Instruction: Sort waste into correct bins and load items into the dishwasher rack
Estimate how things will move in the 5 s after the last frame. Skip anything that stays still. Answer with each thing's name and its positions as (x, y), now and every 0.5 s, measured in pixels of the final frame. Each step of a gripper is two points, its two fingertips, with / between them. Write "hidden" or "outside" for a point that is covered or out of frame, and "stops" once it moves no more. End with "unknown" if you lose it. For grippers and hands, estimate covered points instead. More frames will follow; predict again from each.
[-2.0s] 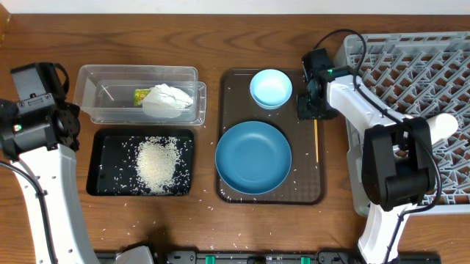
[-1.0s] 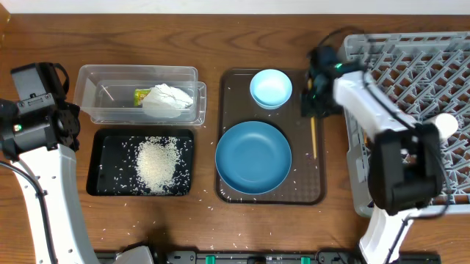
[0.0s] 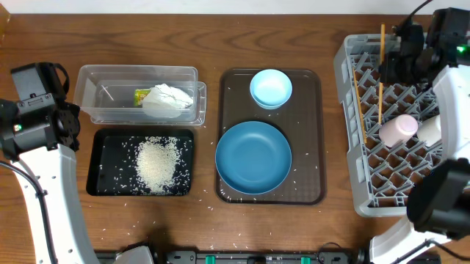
wooden chopstick: (381, 73) (369, 90) (360, 103) stops
robot's right gripper: (380, 70)/(380, 70) (365, 79)/(376, 79) (352, 75)/(373, 76) (284, 102)/(315, 93) (223, 150)/(254, 133) (222, 146)/(257, 135) (216, 145)/(251, 138) (229, 134)/(264, 128) (260, 118)/(296, 117) (266, 140)/(300, 139) (270, 151)/(295, 150)

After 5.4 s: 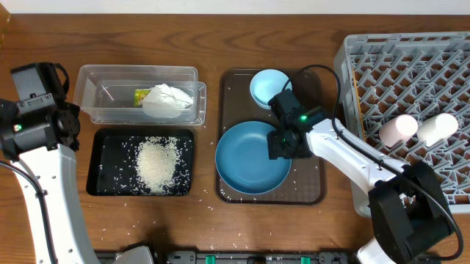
dark blue plate: (253, 158) (253, 158) (271, 161) (271, 162) (271, 162) (272, 162) (272, 162) (273, 164) (281, 132) (397, 50) (464, 31)
robot's right gripper: (273, 151)/(293, 150) (282, 157)/(296, 156) (308, 166)/(318, 165) (286, 141)/(311, 141) (224, 158)/(254, 147) (223, 175)/(248, 165) (228, 179)/(245, 172) (238, 176)/(238, 176) (247, 134)/(247, 134) (363, 43)/(363, 43) (455, 15)/(455, 15)

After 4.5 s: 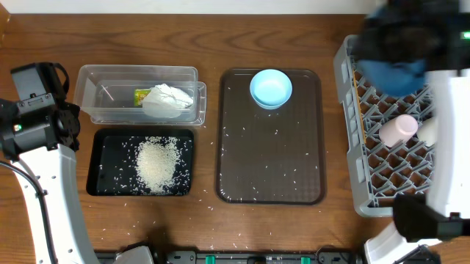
dark blue plate: (397, 50) (464, 31) (457, 32) (445, 35) (445, 50) (447, 69) (448, 86) (445, 89) hidden (445, 89) (445, 89)
robot's right gripper: (363, 43)/(363, 43) (455, 15)/(455, 15) (459, 26)/(459, 26) (442, 38)/(442, 38) (445, 44)/(445, 45) outside outside (464, 30)/outside (352, 73)/(386, 88) (304, 94)/(342, 95) (271, 71)/(300, 75)

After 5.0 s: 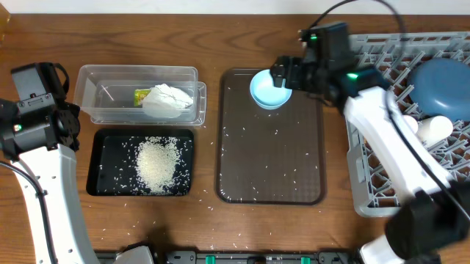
light blue bowl: (271, 89) (271, 89) (275, 101) (280, 113) (284, 125) (284, 125) (284, 131) (304, 111) (389, 110) (469, 116) (469, 121)
robot's right gripper: (271, 71)/(300, 75) (273, 96)/(291, 102) (285, 126)/(295, 129) (277, 113)/(306, 117) (249, 123)/(278, 117) (260, 133)/(269, 131) (262, 132)/(265, 132) (274, 117)/(274, 117) (416, 91)/(416, 91) outside outside

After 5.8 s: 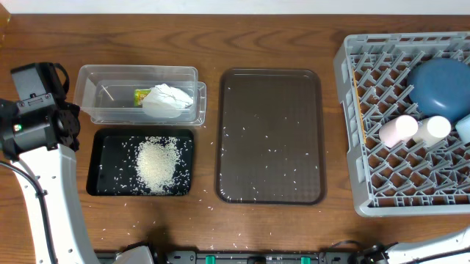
light blue bowl: (469, 129) (469, 136) (469, 142) stops

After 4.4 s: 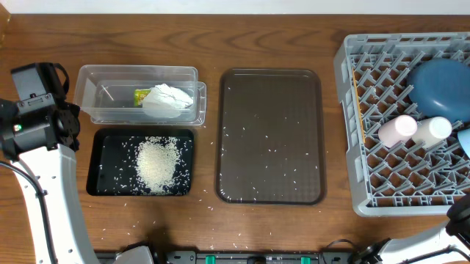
light blue bowl: (469, 143) (469, 143) (466, 151) (465, 155) stops
robot's right gripper: outside outside outside outside (458, 125)/(465, 134) (379, 147)/(415, 165) (378, 151)/(409, 175) (377, 156)/(413, 180) (333, 141)/(367, 138) (327, 151)/(362, 140) (331, 152)/(366, 141)

